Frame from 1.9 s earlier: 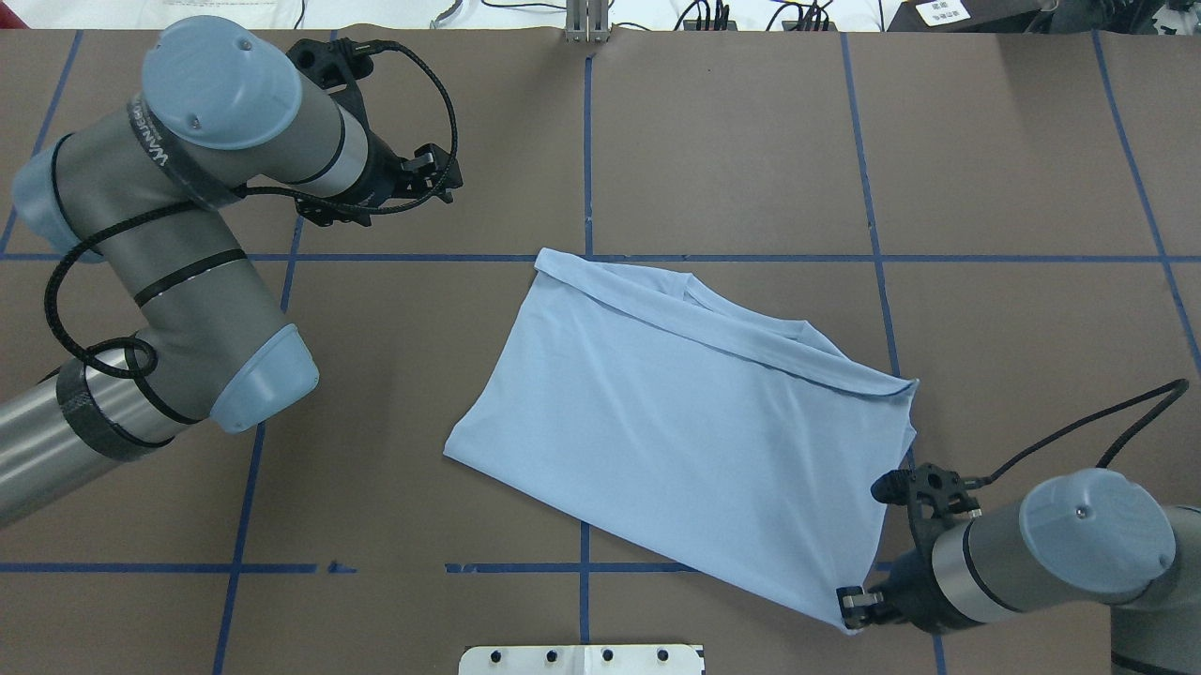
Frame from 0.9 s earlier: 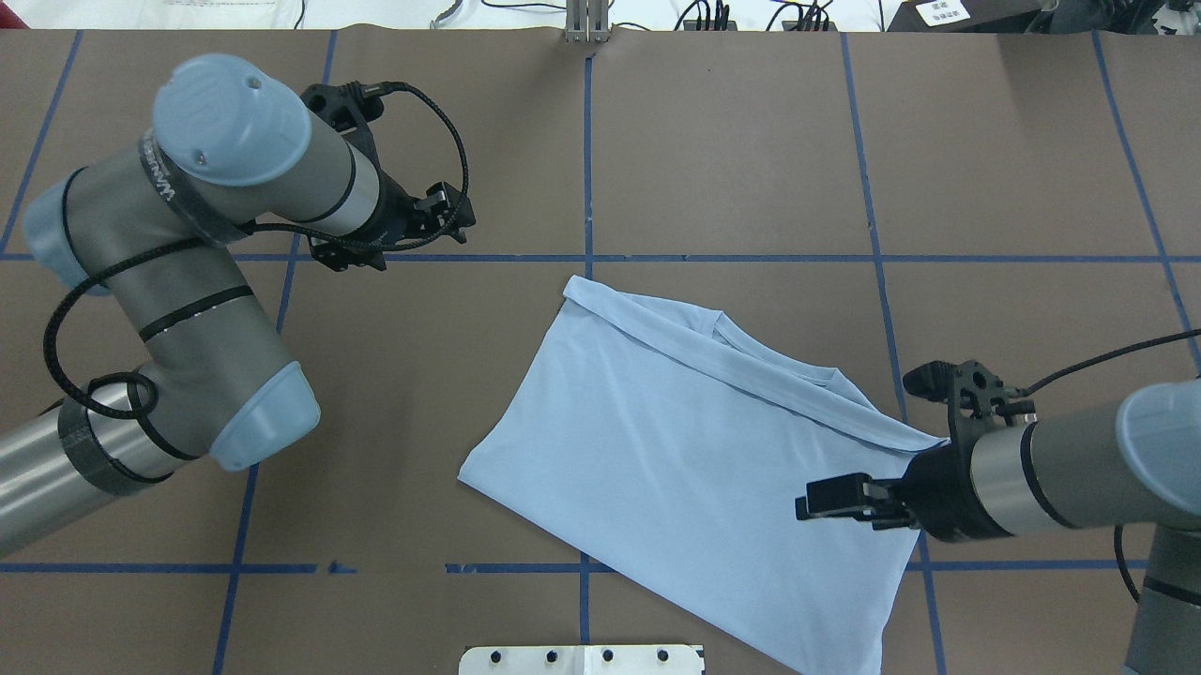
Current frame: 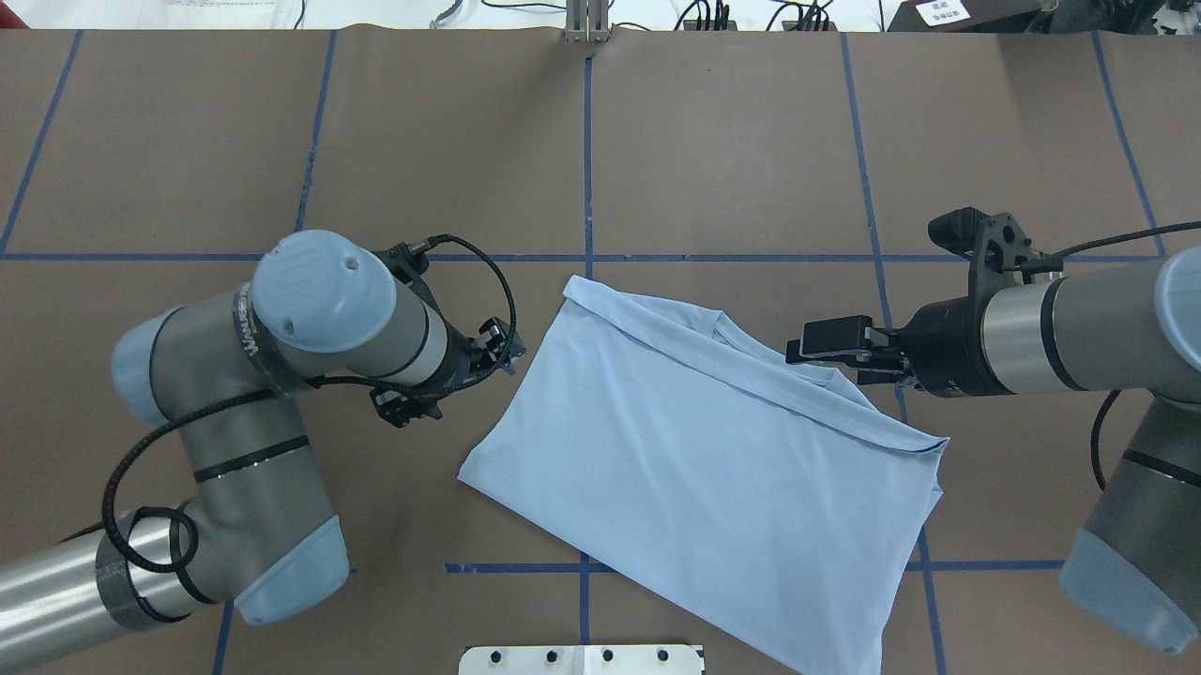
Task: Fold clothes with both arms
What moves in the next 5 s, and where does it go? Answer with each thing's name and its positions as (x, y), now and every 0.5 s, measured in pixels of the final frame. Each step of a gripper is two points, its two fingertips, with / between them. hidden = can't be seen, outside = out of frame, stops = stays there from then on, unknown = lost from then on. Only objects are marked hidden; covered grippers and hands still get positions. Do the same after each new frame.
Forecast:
robot's left gripper: (441, 405)/(508, 366) (453, 471)/(516, 431) (454, 476)/(508, 441) (459, 487)/(506, 458) (471, 484)/(492, 471) (482, 477)/(483, 477) (474, 453)/(475, 452) (452, 464)/(487, 441) (438, 493)/(502, 454) (443, 498)/(502, 462) (467, 487)/(486, 476)

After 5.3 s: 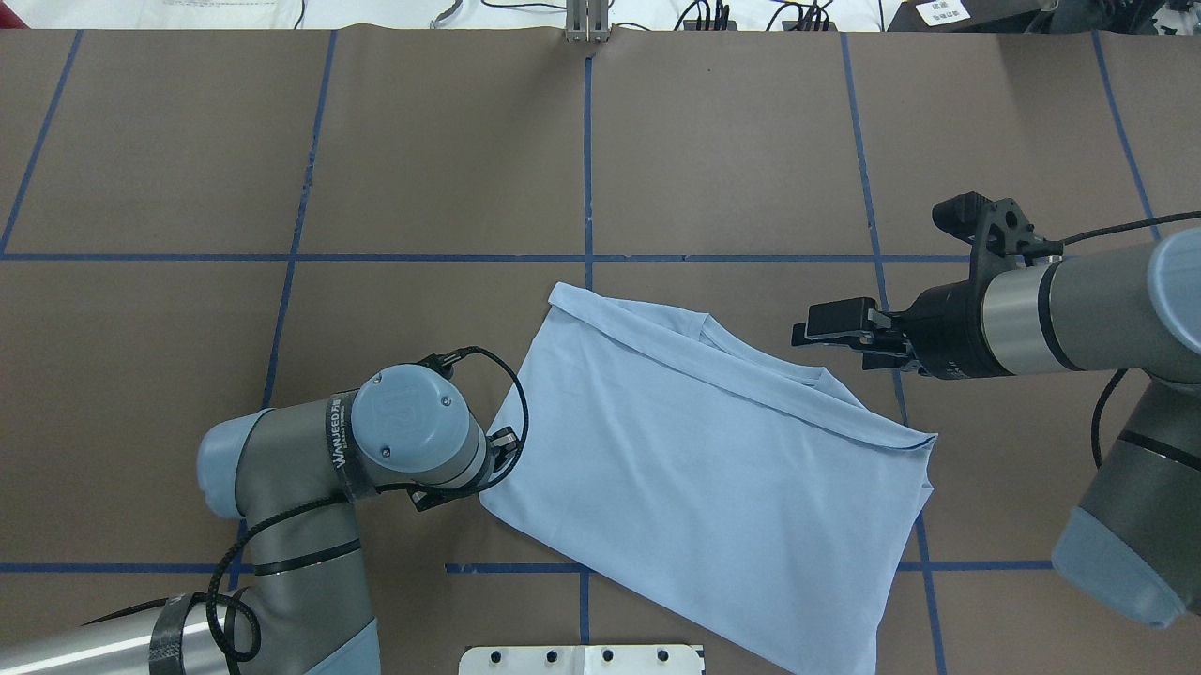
light blue shirt: (711, 472) (673, 441) (634, 410) (609, 377) (601, 341) (596, 325) stops
robot's left gripper: (479, 479)/(481, 478) (468, 417)/(470, 415) (448, 320)/(450, 319) (444, 225)/(446, 224) (493, 167)/(495, 166) (504, 144)/(506, 144) (473, 122)/(515, 114) (432, 96)/(495, 84) (376, 137)/(448, 129) (365, 217)/(443, 213) (369, 250)/(446, 244)
robot's right gripper: (795, 337)/(860, 359) (796, 335)/(861, 357) (799, 333)/(863, 355) (801, 332)/(866, 354) (805, 329)/(870, 351) (805, 328)/(869, 351) (805, 327)/(870, 350) (793, 325)/(858, 342) (761, 337)/(830, 339) (688, 394)/(759, 378) (664, 444)/(731, 421)

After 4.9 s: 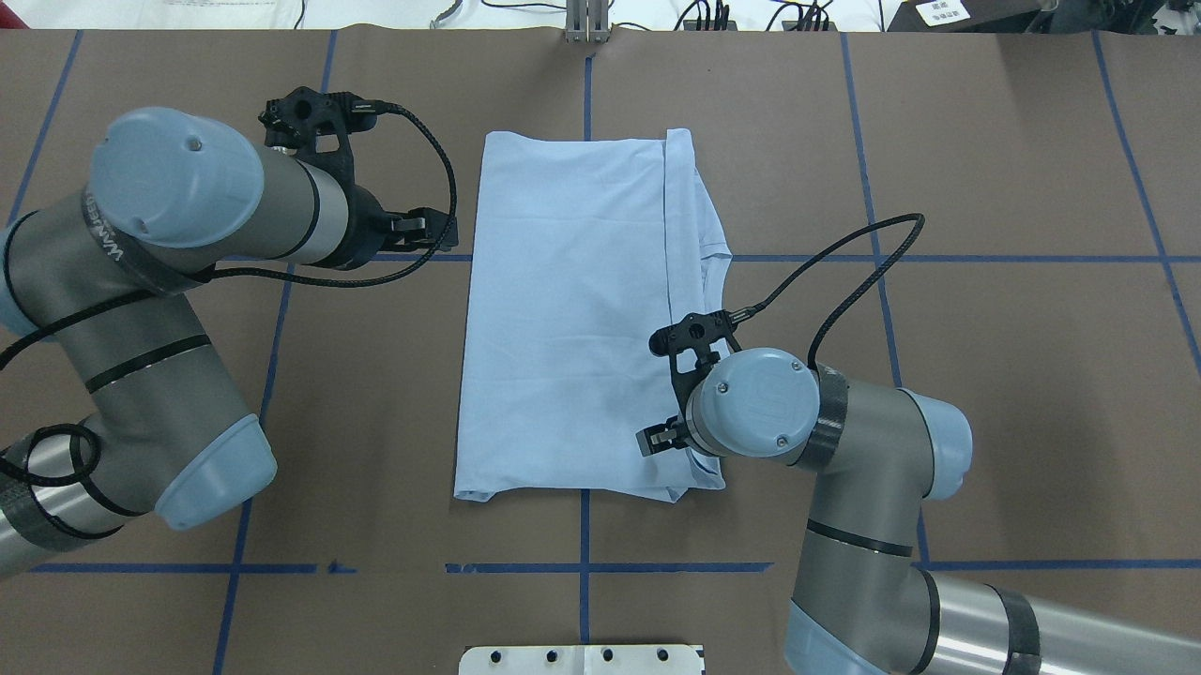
robot's left gripper: (367, 246)/(445, 240) (377, 266)/(454, 260) (386, 281)/(462, 275) (389, 287)/(465, 281) (391, 289)/(467, 283) (401, 300)/(477, 294) stops
robot's right gripper: (664, 437)/(732, 415) (677, 455)/(742, 429) (687, 454)/(751, 426) (693, 448)/(757, 420) (705, 434)/(769, 406) (753, 409)/(815, 379) (746, 376)/(811, 347) (688, 387)/(752, 358) (687, 405)/(750, 376) (694, 406)/(756, 377) (717, 399)/(779, 371)

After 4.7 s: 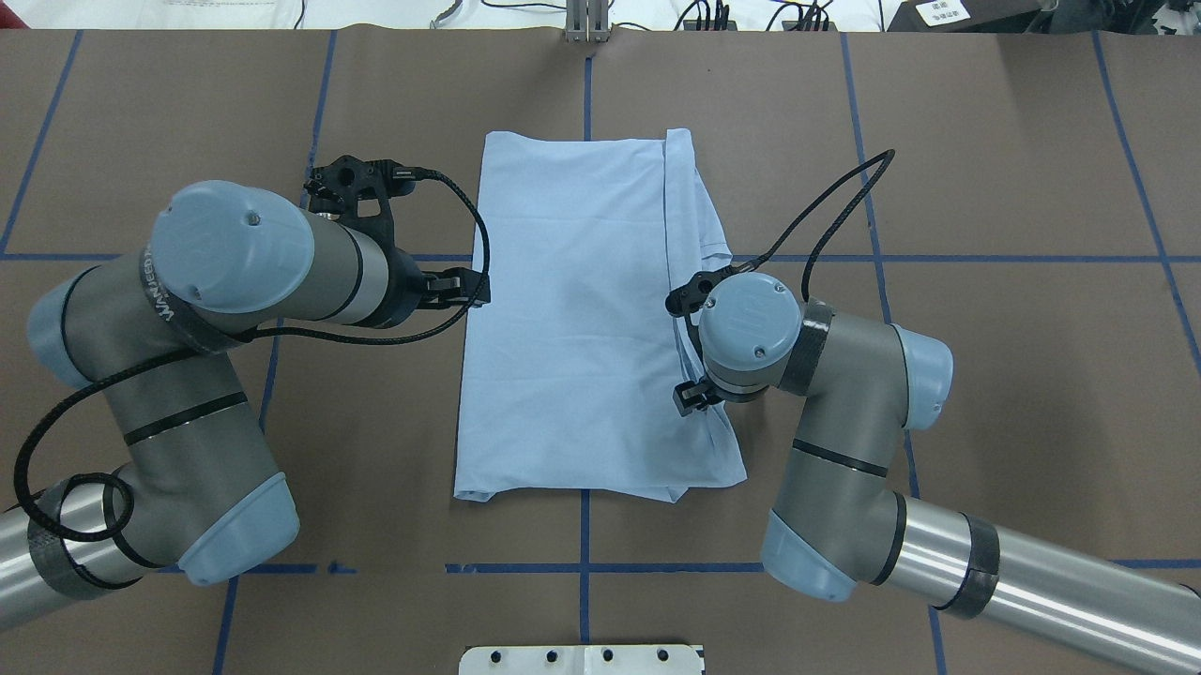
robot's left gripper: (400, 303)/(476, 297) (404, 302)/(480, 297) (407, 302)/(483, 296) (408, 306)/(484, 298) (419, 379)/(491, 353) (443, 475)/(510, 440) (442, 494)/(506, 462) (442, 499)/(499, 472) (460, 493)/(488, 480) (463, 491)/(488, 480) (475, 484)/(477, 484)
robot's right gripper: (704, 403)/(766, 375) (725, 388)/(788, 361) (751, 366)/(815, 340) (732, 333)/(798, 308) (716, 341)/(787, 320) (706, 360)/(781, 348) stops

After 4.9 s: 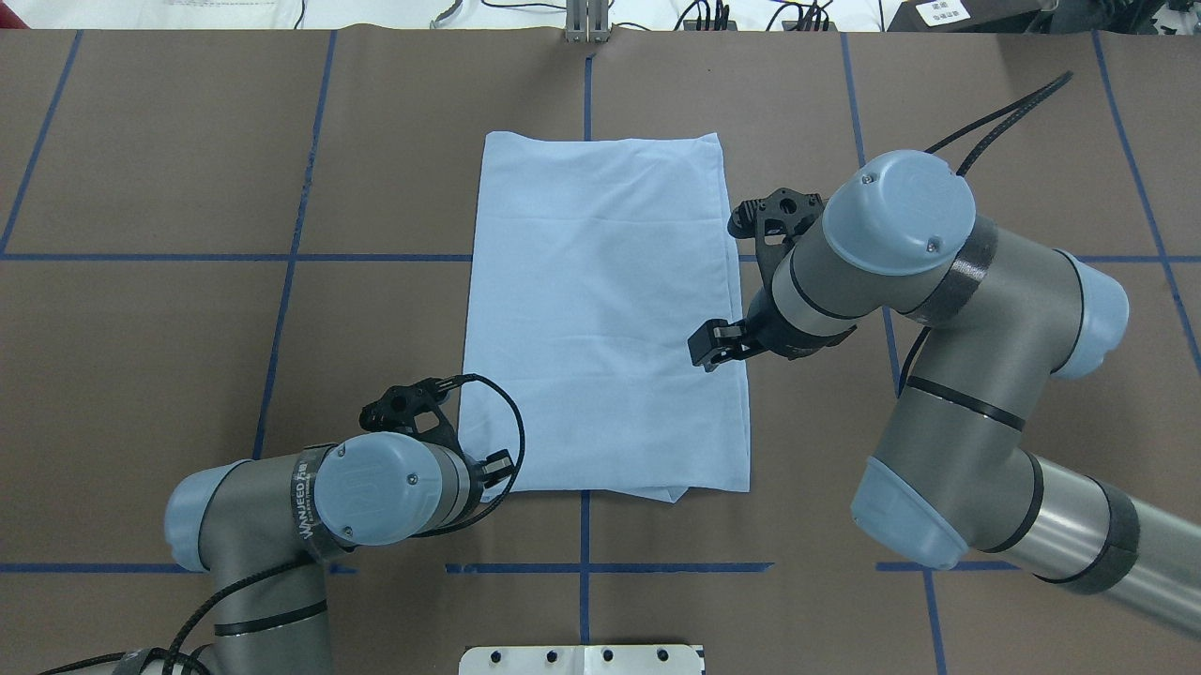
robot's right gripper: (709, 364)/(784, 353) (692, 383)/(769, 384) (653, 439)/(723, 474) (663, 464)/(725, 506) (671, 456)/(731, 497) (675, 457)/(735, 498) (675, 461)/(735, 501) (681, 468)/(726, 498) (686, 473)/(703, 485) (686, 460)/(687, 461) (676, 475)/(677, 475)

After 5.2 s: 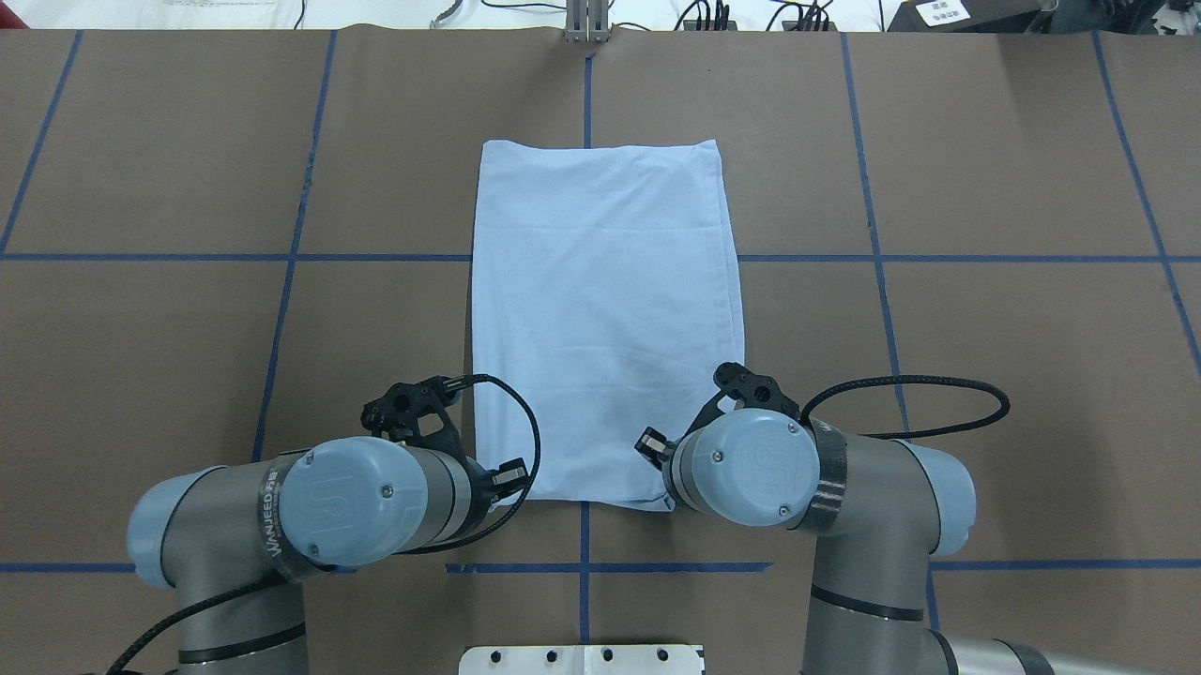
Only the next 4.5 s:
light blue shirt: (606, 326) (593, 401) (589, 377) (591, 340) (593, 302) (592, 265) stops
robot's left gripper: (490, 516)/(492, 515) (463, 583)/(466, 583) (466, 508)/(469, 508) (484, 354)/(486, 353) (497, 257)/(499, 256) (444, 169)/(449, 167) (419, 168)/(471, 142) (432, 177)/(489, 152) (469, 178)/(521, 161) (477, 174)/(515, 163)
robot's right gripper: (666, 505)/(668, 506) (668, 572)/(669, 572) (677, 467)/(679, 468) (679, 342)/(680, 342) (674, 260)/(675, 261) (681, 206)/(698, 215) (667, 166)/(722, 196) (677, 137)/(737, 163) (706, 107)/(767, 134) (718, 96)/(780, 124)

